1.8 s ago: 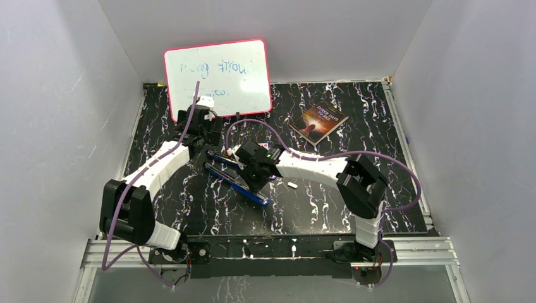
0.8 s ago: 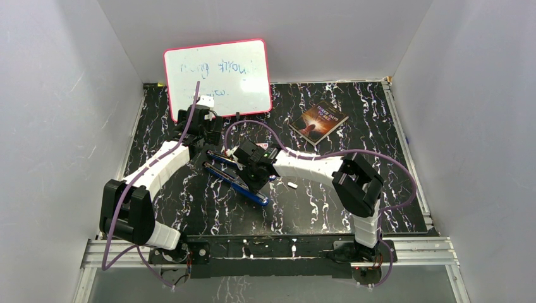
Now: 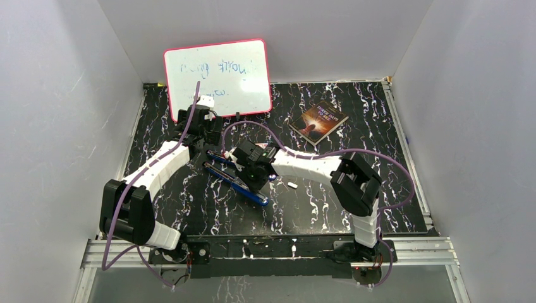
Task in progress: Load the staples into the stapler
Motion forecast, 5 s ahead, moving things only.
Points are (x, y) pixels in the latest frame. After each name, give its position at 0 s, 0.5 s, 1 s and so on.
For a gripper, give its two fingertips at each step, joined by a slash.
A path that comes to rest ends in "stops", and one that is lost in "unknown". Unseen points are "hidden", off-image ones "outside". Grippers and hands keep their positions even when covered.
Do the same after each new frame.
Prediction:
robot's right gripper: (253, 191)/(254, 190) (253, 192)/(254, 190) (252, 191)/(253, 190) (250, 192)/(253, 188) (250, 189)/(254, 184) (274, 185)/(281, 179) (286, 184)/(295, 177) (289, 185)/(294, 180) (291, 183)/(292, 183) (260, 183)/(260, 182) (232, 207)/(232, 206)

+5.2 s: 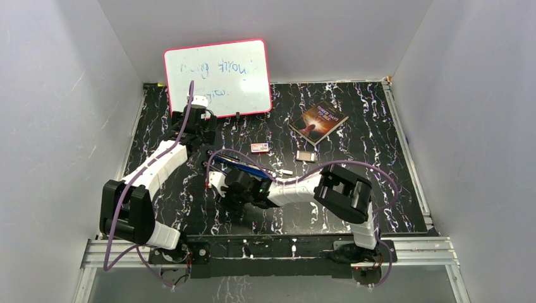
silver staple strip: hidden (228, 204) (228, 204) (227, 203) (229, 206) (242, 175) (263, 179) (275, 182) stops
robot's right gripper: (224, 208)/(227, 201) (233, 209)/(236, 201) (230, 208)/(232, 201) (230, 204)/(230, 202) (232, 208)/(233, 206) (248, 175)/(249, 173) (261, 175)/(262, 174) (259, 166)/(260, 165) stops

